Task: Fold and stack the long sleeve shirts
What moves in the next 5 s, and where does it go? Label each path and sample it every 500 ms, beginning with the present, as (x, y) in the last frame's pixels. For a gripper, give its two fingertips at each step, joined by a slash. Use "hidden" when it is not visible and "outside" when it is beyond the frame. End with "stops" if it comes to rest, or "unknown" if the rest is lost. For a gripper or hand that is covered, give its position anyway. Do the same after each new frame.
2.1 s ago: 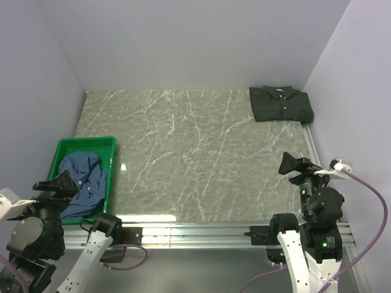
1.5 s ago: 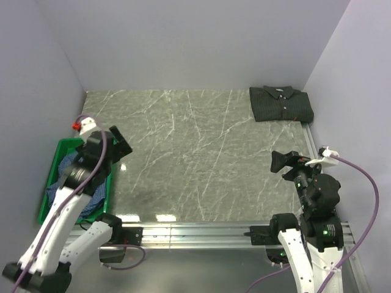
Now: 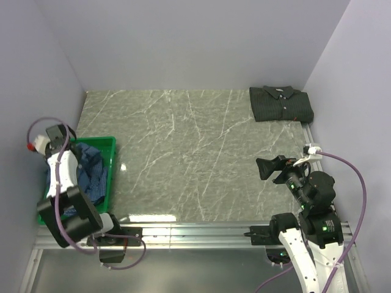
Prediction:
blue checked long sleeve shirt: (78, 179) (125, 134) (186, 103) (209, 159) (208, 164) (208, 164) (208, 161) (209, 156) (201, 154) (199, 153) (199, 149)
robot's left gripper: (76, 161)/(76, 160) (86, 31)/(86, 30) (195, 102)/(198, 102) (167, 151)/(184, 150) (157, 152)/(173, 143) (163, 141)/(175, 134) (161, 138)/(161, 138) (140, 128)/(140, 128) (138, 117)/(138, 117) (133, 116)/(133, 116) (129, 118)/(129, 118)
robot's right gripper: (257, 158)/(275, 158) (257, 158)/(276, 158) (259, 159)/(277, 159) (242, 162)/(257, 161) (217, 173)/(234, 171) (201, 171)/(219, 170) (219, 179)/(234, 179) (235, 158)/(250, 161) (195, 186)/(210, 180) (176, 203)/(188, 194) (188, 198)/(188, 198)

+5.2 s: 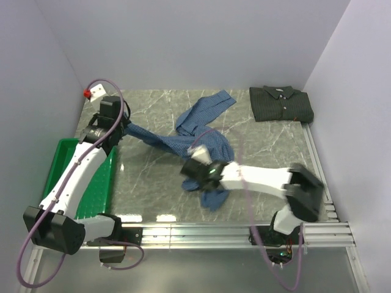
blue checked long sleeve shirt: (199, 146) (203, 138) (196, 142) (191, 156) (191, 156) (191, 156) (191, 156) (188, 148) (186, 139) (186, 126) (187, 116)
robot's left gripper: (119, 119)/(119, 119) (104, 108)/(104, 108) (102, 121)/(102, 121) (121, 140)/(121, 140) (115, 141)/(115, 141) (114, 140)/(114, 140) (113, 140)/(113, 140) (112, 139)/(112, 139) (100, 84)/(100, 84) (71, 42)/(71, 42) (94, 34)/(94, 34)
robot's right gripper: (208, 182)/(208, 182) (274, 130)/(274, 130) (274, 139)/(285, 147) (219, 185)/(231, 183) (210, 205)/(223, 199) (207, 203)/(213, 200) (207, 195)/(222, 192) (214, 190)/(214, 190) (235, 144)/(235, 144) (273, 92)/(273, 92) (260, 70)/(260, 70)

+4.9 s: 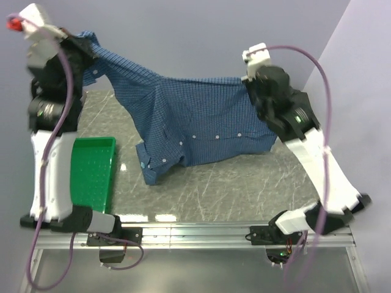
blue checked long sleeve shirt: (186, 116) (188, 117) (191, 119) (200, 137) (199, 136) (199, 157) (199, 171) (200, 171) stops
robot's left gripper: (86, 38)/(86, 38) (93, 22)/(93, 22) (98, 99)/(98, 99) (106, 149)/(107, 148) (102, 132)/(102, 132) (71, 157)/(85, 146) (120, 143)/(134, 135) (154, 153)/(167, 147) (165, 147)/(180, 142) (170, 148)/(174, 146) (140, 140)/(140, 140)
robot's right gripper: (260, 83)/(260, 83) (283, 43)/(283, 43) (256, 128)/(256, 128) (255, 166)/(255, 166) (262, 156)/(262, 156) (268, 163)/(278, 163) (238, 164)/(248, 165) (237, 161)/(246, 167) (239, 159)/(247, 166) (240, 159)/(248, 166) (244, 158)/(252, 165)

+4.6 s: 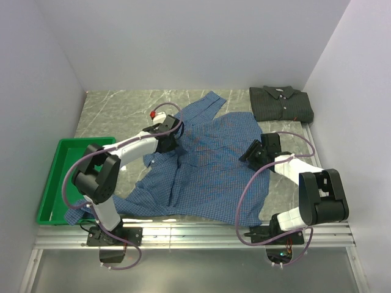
blue checked long sleeve shirt: (200, 170) (197, 167) (194, 168) (194, 168) (194, 168) (194, 168) (193, 167) (192, 166) stops
robot's left gripper: (169, 147)/(170, 147) (131, 146)/(131, 146) (112, 162)/(114, 160) (114, 150)/(130, 139) (154, 125)/(169, 120) (163, 129)/(170, 127) (156, 122)/(156, 122) (137, 109)/(138, 109) (133, 107)/(149, 99) (147, 161)/(163, 154) (146, 175)/(161, 167)
robot's right gripper: (240, 159)/(248, 166) (245, 157)/(252, 164) (249, 159)/(257, 166) (244, 147)/(254, 152) (234, 131)/(243, 136) (230, 134)/(239, 139) (236, 139)/(244, 145) (239, 139)/(247, 146) (242, 131)/(250, 137) (231, 111)/(237, 116) (203, 124)/(210, 128)

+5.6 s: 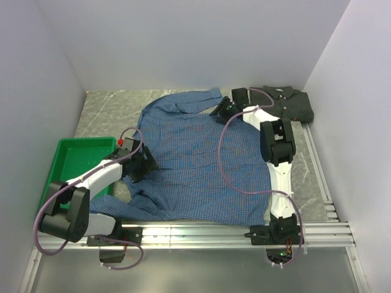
blue checked long sleeve shirt: (192, 164) (192, 164) (191, 164) (190, 160) (186, 150) stops
robot's left gripper: (144, 178)/(158, 169) (138, 178)/(155, 167) (142, 166)/(158, 155) (143, 159)/(158, 147) (144, 139)/(158, 128) (114, 125)/(132, 112) (97, 151)/(117, 139) (96, 153)/(115, 140) (97, 154)/(116, 141) stops
robot's right gripper: (210, 116)/(216, 121) (218, 114)/(225, 119) (233, 153)/(243, 158) (236, 149)/(244, 156) (234, 130)/(242, 136) (194, 145)/(205, 142) (145, 198)/(150, 187) (131, 213)/(135, 201) (134, 206)/(134, 206) (161, 192)/(161, 192) (161, 197)/(166, 189)

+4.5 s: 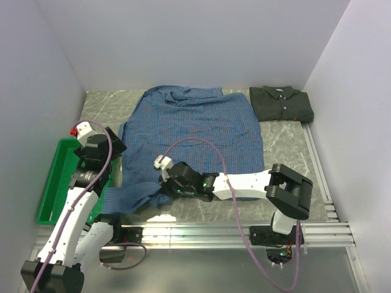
robot's left gripper: (99, 153)/(118, 141) (100, 153)/(119, 141) (100, 153)/(119, 141) (100, 153)/(119, 141) (101, 153)/(120, 141) (103, 153)/(122, 141) (121, 164)/(139, 154) (136, 180)/(151, 167) (139, 176)/(151, 162) (127, 175)/(141, 160) (126, 193)/(138, 179)
robot's right gripper: (161, 192)/(161, 192) (161, 197)/(165, 189) (131, 202)/(135, 190) (136, 216)/(138, 206) (137, 208)/(137, 208) (147, 203)/(148, 202) (168, 196)/(176, 187) (224, 171)/(234, 173) (233, 154)/(242, 159) (239, 143)/(251, 149) (253, 171)/(267, 180)

